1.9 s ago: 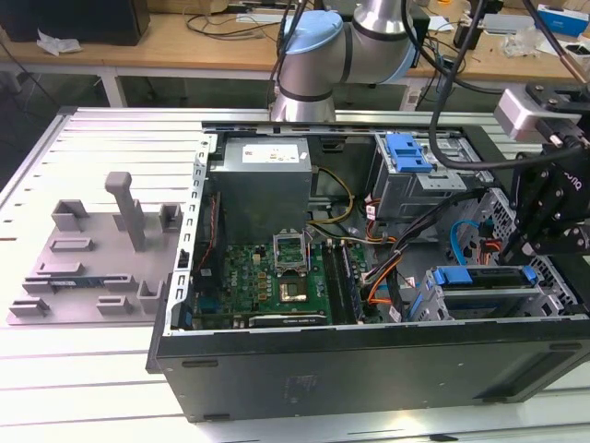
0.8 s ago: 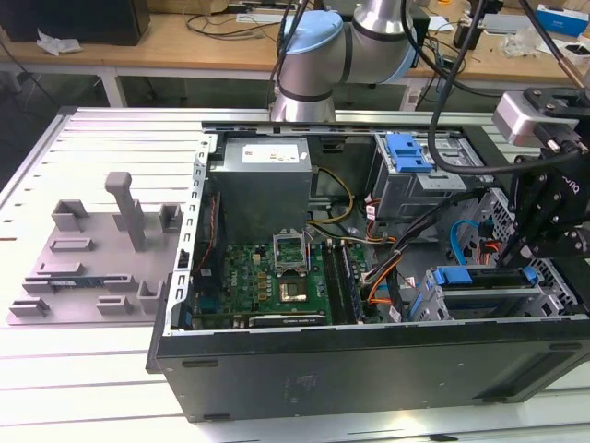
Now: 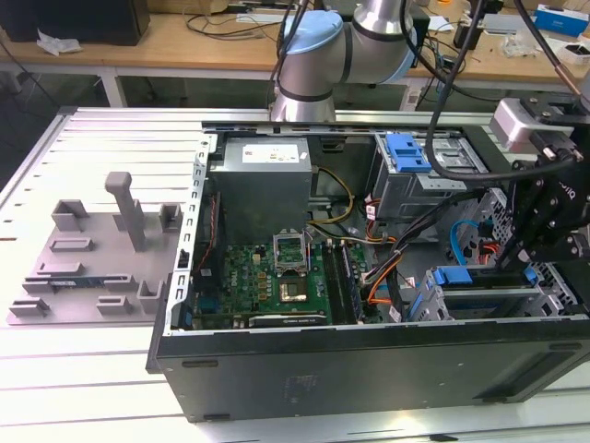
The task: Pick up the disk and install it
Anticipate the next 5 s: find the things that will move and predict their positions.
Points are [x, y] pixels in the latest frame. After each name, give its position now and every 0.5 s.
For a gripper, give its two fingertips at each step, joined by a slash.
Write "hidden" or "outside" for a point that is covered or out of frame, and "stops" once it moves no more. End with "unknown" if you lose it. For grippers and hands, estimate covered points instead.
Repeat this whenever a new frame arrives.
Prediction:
gripper: [511, 260]/[513, 265] [511, 253]/[516, 263] [515, 242]/[520, 252] [514, 242]/[520, 252] [514, 241]/[520, 252] [514, 241]/[520, 251] [510, 233]/[516, 242] [509, 221]/[516, 229] [511, 217]/[518, 224] [504, 214]/[511, 221] [498, 216]/[505, 222]

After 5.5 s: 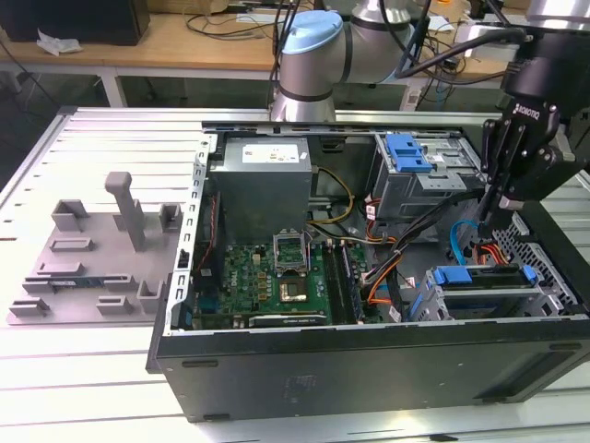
blue SATA cable plug: [485, 229] [485, 229] [485, 229] [485, 229] [485, 229] [484, 229] [483, 230] [487, 235] [491, 240] [487, 240] [484, 242]
gripper: [491, 220]/[497, 226] [487, 221]/[493, 227] [488, 221]/[495, 228] [484, 223]/[490, 230] [483, 224]/[489, 230] [485, 225]/[487, 228] [485, 225]/[487, 228] [491, 232]/[493, 235] [494, 236]/[496, 239] [489, 233]/[491, 237] [489, 235]/[491, 239]

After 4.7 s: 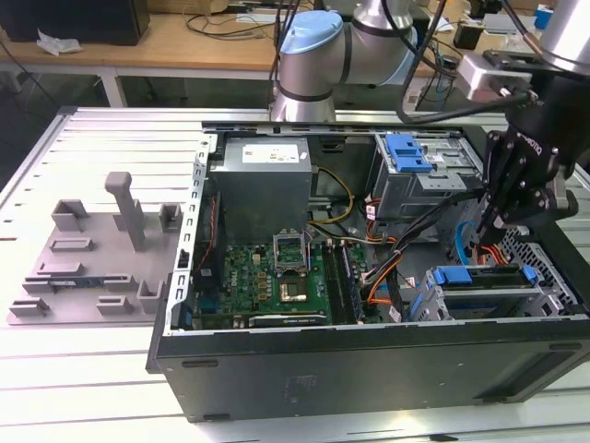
blue SATA cable plug: [485, 240] [484, 243] [483, 246] [484, 249] [488, 251] [489, 253] [489, 255] stops
gripper: [488, 233]/[490, 237] [490, 236]/[492, 240] [491, 237]/[493, 241] [493, 241]/[495, 246] [496, 245]/[498, 250] [496, 247]/[498, 252] stops

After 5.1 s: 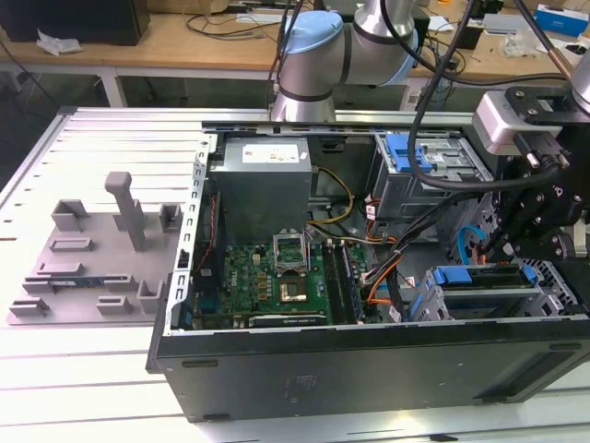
gripper: [496, 251]/[498, 256] [495, 253]/[497, 258] [494, 254]/[497, 259] [494, 255]/[496, 260] [494, 256]/[496, 261] [494, 257]/[496, 262] [494, 258]/[496, 263] [492, 260]/[494, 265] [492, 261]/[494, 266] [490, 263]/[492, 268] [493, 249]/[500, 265]

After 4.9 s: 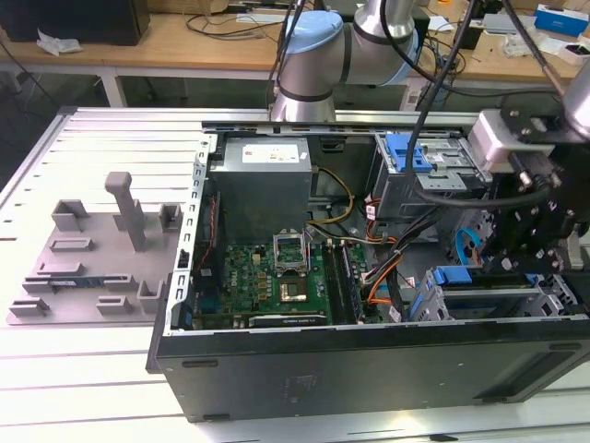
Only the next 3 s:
gripper: [492, 253]/[498, 267] [499, 234]/[506, 250] [501, 234]/[503, 238] [501, 235]/[501, 235] stops

